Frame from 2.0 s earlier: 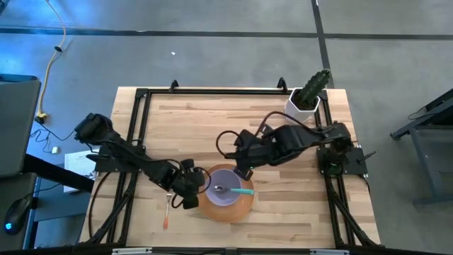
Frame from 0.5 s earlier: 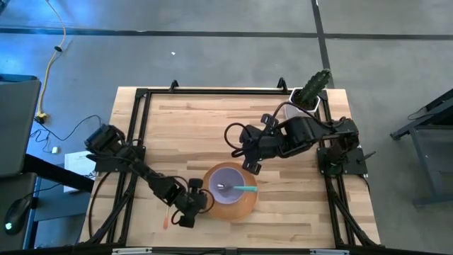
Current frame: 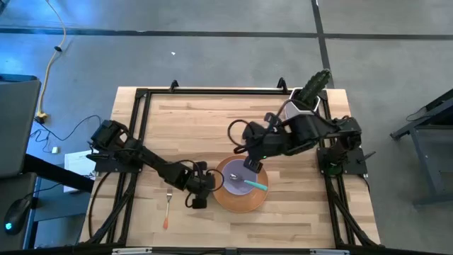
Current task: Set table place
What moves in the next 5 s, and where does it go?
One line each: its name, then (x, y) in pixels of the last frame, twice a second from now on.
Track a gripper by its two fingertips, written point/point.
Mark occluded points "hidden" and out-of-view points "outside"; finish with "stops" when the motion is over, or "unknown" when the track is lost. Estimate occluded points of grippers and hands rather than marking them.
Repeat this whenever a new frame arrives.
robot's left gripper: (211, 189)/(211, 189) (196, 170)/(196, 170) (188, 153)/(188, 153) (181, 147)/(181, 147) (178, 145)/(178, 145) (175, 145)/(175, 145) (168, 161)/(168, 161) (160, 203)/(161, 203) (154, 206)/(164, 209) (164, 212)/(174, 214) (172, 212)/(175, 212)
robot's right gripper: (248, 142)/(248, 142) (293, 179)/(293, 179) (279, 202)/(279, 202) (268, 190)/(268, 190) (264, 181)/(264, 181) (272, 185)/(272, 185) (291, 158)/(291, 158) (292, 144)/(292, 144) (292, 146)/(292, 146) stops

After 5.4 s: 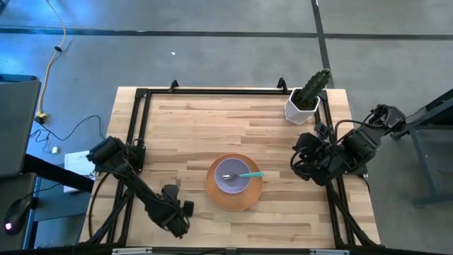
fork with orange handle: hidden hidden hidden hidden hidden (186, 186) hidden (195, 169) stops
robot's left gripper: (175, 203)/(175, 203) (191, 182)/(191, 182) (188, 178)/(189, 179) (179, 183)/(190, 185) (180, 183)/(189, 185) (187, 183)/(187, 183) (191, 178)/(191, 178) (195, 167)/(195, 167) (194, 168)/(194, 168) (193, 168)/(197, 169) (179, 155)/(186, 157)

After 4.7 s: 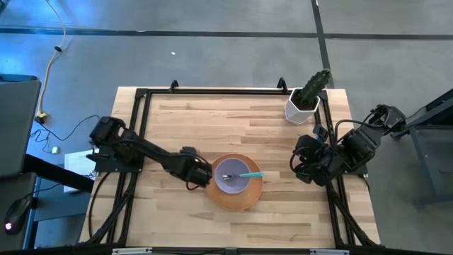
orange-brown plate: (234, 182) (234, 182) (234, 182) (234, 182) (234, 182) (233, 180) (230, 173) stops
purple bowl: (232, 176) (232, 176) (232, 176) (232, 176) (232, 176) (231, 174) (228, 166) stops
spoon with teal handle: (243, 176) (243, 176) (243, 176) (243, 176) (243, 176) (242, 174) (239, 167) stops
robot's left gripper: (190, 165)/(197, 167) (175, 149)/(180, 151) (171, 147)/(171, 147) (170, 146)/(170, 146) (171, 145)/(171, 145) (171, 145)/(171, 145) (171, 145)/(171, 145) (171, 144)/(171, 144) (179, 151)/(179, 151) (197, 154)/(197, 154) (202, 155)/(202, 155)
robot's right gripper: (293, 152)/(293, 152) (289, 174)/(289, 174) (261, 210)/(261, 210) (248, 208)/(248, 208) (248, 210)/(248, 210) (244, 209)/(244, 209) (241, 200)/(241, 200) (257, 184)/(257, 184) (292, 157)/(292, 157) (296, 151)/(296, 151) (287, 149)/(287, 149)

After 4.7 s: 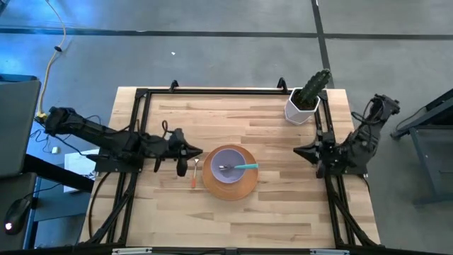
robot's left gripper: (202, 152)/(202, 152) (200, 157)/(200, 157) (193, 153)/(193, 153) (191, 152)/(191, 152) (189, 153)/(189, 153) (189, 155)/(189, 155) (188, 160)/(188, 160) (188, 157)/(188, 158) (189, 159)/(189, 159) (187, 159)/(187, 159) (177, 156)/(177, 156)
robot's right gripper: (293, 150)/(293, 150) (284, 145)/(284, 145) (282, 133)/(282, 133) (289, 140)/(289, 140) (287, 139)/(287, 139) (284, 144)/(284, 144) (284, 148)/(284, 148) stops

